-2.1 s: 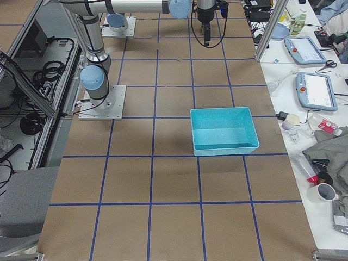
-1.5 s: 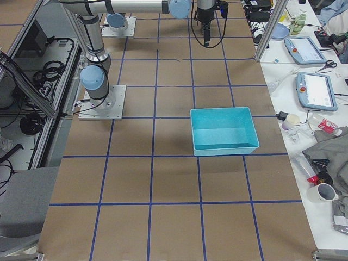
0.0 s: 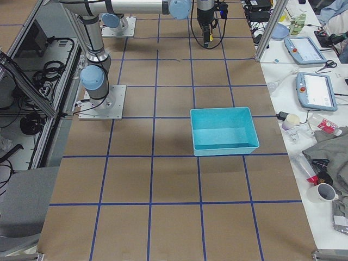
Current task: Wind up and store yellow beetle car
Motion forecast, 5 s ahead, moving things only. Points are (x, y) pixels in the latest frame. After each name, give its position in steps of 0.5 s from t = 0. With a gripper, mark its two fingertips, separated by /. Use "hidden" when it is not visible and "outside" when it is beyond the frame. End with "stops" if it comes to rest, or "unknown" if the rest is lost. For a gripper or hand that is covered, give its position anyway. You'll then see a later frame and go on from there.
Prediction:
yellow beetle toy car: (209, 37) (209, 41) (208, 44) hidden hidden hidden hidden hidden hidden (216, 62) (221, 82)
left gripper: (206, 36)/(213, 36) (205, 40)/(212, 40) (205, 43)/(211, 43) (204, 41)/(211, 41) (203, 36)/(210, 36) (203, 32)/(210, 32) outside outside outside outside outside

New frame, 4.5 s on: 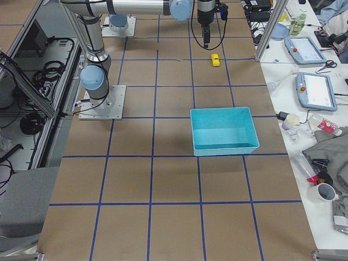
yellow beetle toy car: (215, 60) (221, 80) (226, 101) (227, 105) (227, 105) (227, 105) (227, 105) (227, 105) (227, 105) (226, 105) (228, 102)
right gripper: (206, 48)/(206, 44) (206, 50)/(205, 45) (206, 51)/(204, 46) (214, 59)/(207, 53) (224, 70)/(210, 62) (228, 82)/(213, 78) (232, 95)/(216, 93) (234, 103)/(219, 102) (232, 104)/(221, 104) (230, 104)/(223, 104) (232, 100)/(224, 100)

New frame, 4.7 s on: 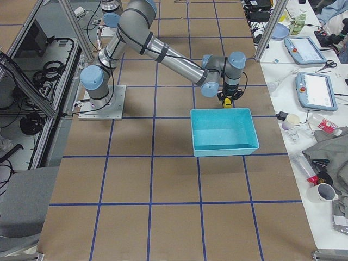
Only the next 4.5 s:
yellow beetle toy car: (227, 103) (229, 101) (229, 111) (228, 126) (228, 128) (227, 131) stops
right gripper: (231, 102)/(223, 102) (233, 98)/(225, 98) (233, 108)/(225, 108) (233, 122)/(223, 122) (235, 121)/(221, 121) (237, 121)/(220, 120) (236, 109)/(217, 106) (231, 82)/(214, 76) (224, 64)/(210, 57) (217, 49)/(207, 42)

